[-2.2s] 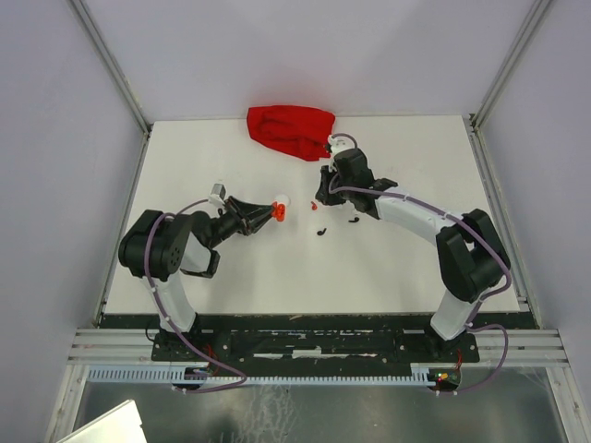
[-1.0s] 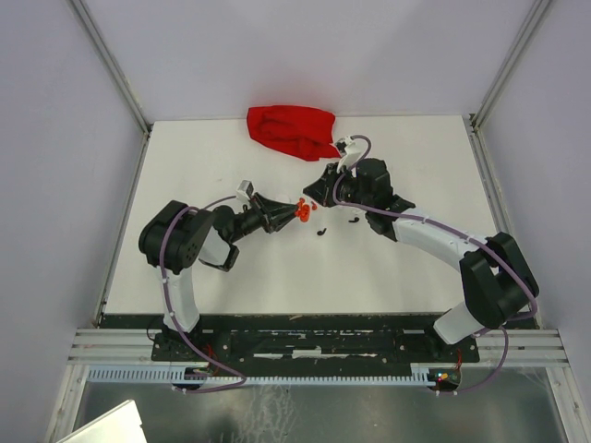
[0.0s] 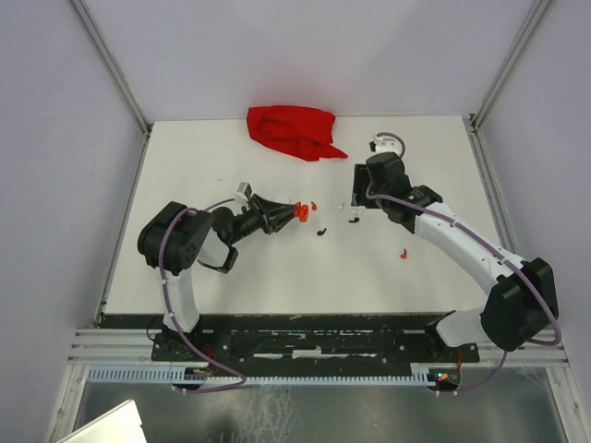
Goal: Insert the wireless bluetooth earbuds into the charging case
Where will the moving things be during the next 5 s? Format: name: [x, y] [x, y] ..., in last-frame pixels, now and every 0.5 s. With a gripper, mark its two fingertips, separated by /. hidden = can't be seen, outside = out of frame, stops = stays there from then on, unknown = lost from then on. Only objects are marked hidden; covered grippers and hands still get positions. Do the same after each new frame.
robot's right gripper: [353, 195]/[374, 195] [382, 232]/[405, 234] [385, 244]/[412, 250] [382, 248]/[408, 257] [380, 244]/[405, 254] [379, 241]/[403, 249] [386, 249]/[409, 254] [389, 250]/[406, 253] [391, 250]/[404, 253] [395, 250]/[403, 252] [398, 251]/[402, 252]

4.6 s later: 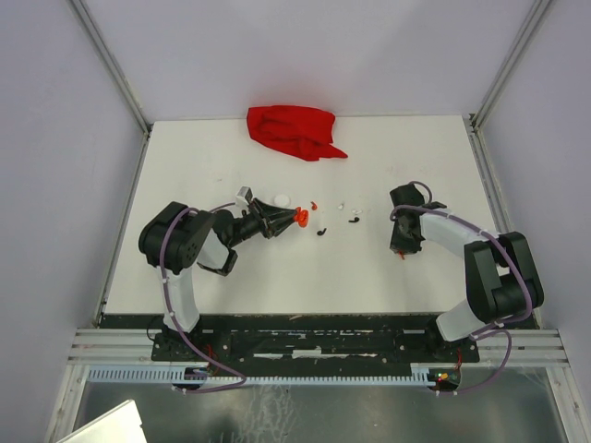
orange charging case: [301, 217] [301, 217] [303, 218] [313, 220] [316, 220] [316, 221] [316, 221] [317, 223] [316, 224] [307, 217] [283, 211]
orange earbud: [402, 255] [402, 255] hidden hidden [314, 204] [315, 210] [316, 216] [317, 217] [315, 218] [307, 213] [283, 206]
robot's left gripper: [298, 216]/[297, 213] [298, 216]/[297, 213] [299, 217]/[299, 213] [309, 220]/[308, 216] [313, 218]/[312, 214] [313, 218]/[313, 214] [314, 219]/[313, 216] [315, 220]/[314, 217] [315, 221]/[315, 217] [297, 215]/[296, 212] [279, 210]/[278, 207]
robot's right gripper: [397, 251]/[403, 252] [398, 251]/[402, 252] [372, 218]/[375, 218] [331, 195]/[334, 194] [318, 199]/[321, 198] [316, 213]/[318, 213] [316, 214]/[319, 214] [318, 216]/[321, 215] [317, 216]/[327, 213] [327, 192]/[348, 188] [323, 209]/[342, 204]

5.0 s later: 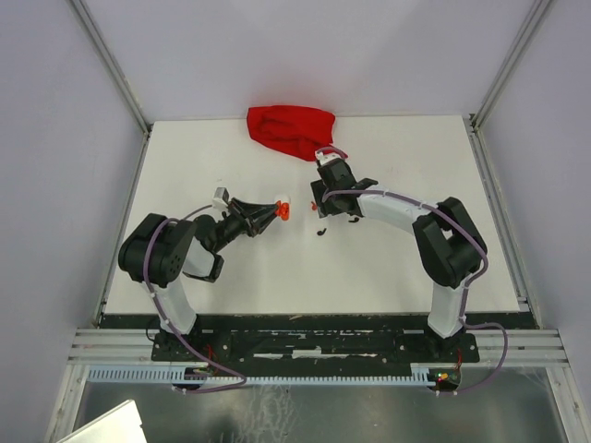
orange earbud: [314, 205] [314, 205] hidden [312, 207] [313, 208] [314, 212] [317, 215] hidden hidden [320, 217] [320, 217]
robot's right gripper: [323, 209]/[342, 204] [320, 203]/[339, 196] [319, 204]/[337, 197] [313, 200]/[331, 193] [310, 203]/[327, 195] [311, 208]/[328, 200] [315, 213]/[332, 205] [317, 216]/[330, 209] [316, 218]/[328, 213] stops

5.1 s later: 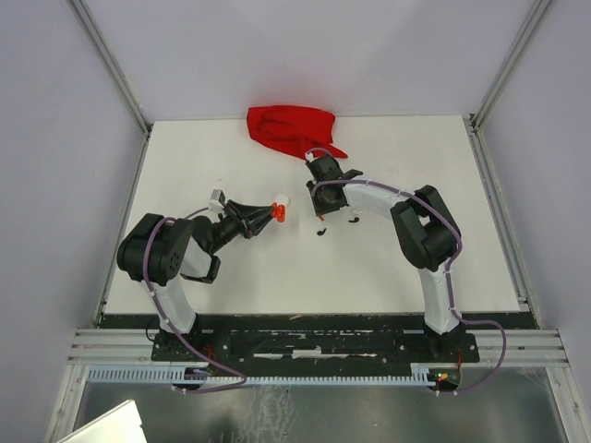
orange charging case: [279, 212] [279, 212] [279, 212] [290, 206] [302, 204] [306, 205] stops
orange earbud: [320, 217] [320, 217] hidden [315, 193] [314, 193] [312, 196] stops
robot's left gripper: [275, 212]/[274, 208] [275, 212]/[274, 208] [275, 212]/[274, 208] [286, 204]/[285, 200] [299, 204]/[298, 200] [302, 204]/[301, 200] stops
robot's right gripper: [317, 213]/[323, 212] [318, 213]/[322, 212] [315, 197]/[319, 196] [313, 185]/[316, 184] [315, 188]/[318, 186] [311, 194]/[313, 191] [308, 200]/[310, 198] [307, 201]/[309, 199] [308, 200]/[310, 197] [309, 200]/[311, 198] [311, 199]/[324, 186]

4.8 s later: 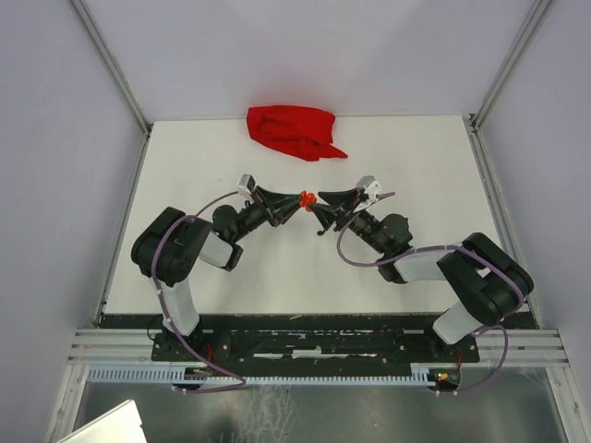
orange charging case: [307, 200] [309, 208] [314, 214] [316, 216] [319, 214] [316, 209] [310, 203] [307, 195] [307, 200] [307, 199] [314, 186]
orange earbud: [310, 197] [312, 204] [317, 210] [319, 212] [321, 210] [317, 205] hidden hidden hidden hidden hidden
robot's left gripper: [304, 200]/[302, 197] [306, 207]/[305, 204] [310, 213]/[310, 210] [313, 215]/[312, 212] [315, 212]/[315, 210] [313, 207]/[312, 204] [305, 203]/[304, 199] [302, 194]/[300, 189] [303, 200]/[302, 196] [302, 203]/[301, 199] [311, 189]/[311, 185]
robot's right gripper: [307, 204]/[317, 194] [328, 166]/[353, 158] [338, 212]/[364, 204] [333, 219]/[358, 210] [326, 220]/[349, 211] [324, 218]/[349, 209] [332, 224]/[357, 212] [310, 217]/[332, 201] [304, 207]/[327, 191] [315, 201]/[341, 185] [327, 194]/[357, 183]

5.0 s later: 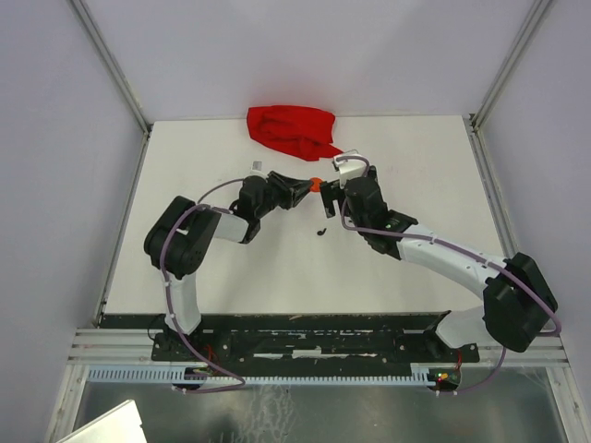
white charging case: hidden hidden hidden hidden [279, 199] hidden hidden hidden hidden hidden [286, 216]
robot's left gripper: [311, 187]/[312, 184] [308, 191]/[311, 188] [306, 194]/[312, 189] [291, 191]/[303, 182] [268, 191]/[279, 181] [251, 194]/[262, 184] [240, 201]/[251, 190] [233, 201]/[243, 190] [232, 203]/[243, 192] [232, 207]/[243, 196] [233, 211]/[244, 201]
robot's right gripper: [328, 195]/[358, 185] [337, 203]/[367, 193] [334, 207]/[363, 196] [330, 211]/[358, 200] [304, 207]/[329, 196] [279, 204]/[302, 193] [267, 203]/[288, 191] [270, 205]/[286, 194] [273, 204]/[285, 195] [286, 230]/[299, 212] [294, 216]/[313, 201]

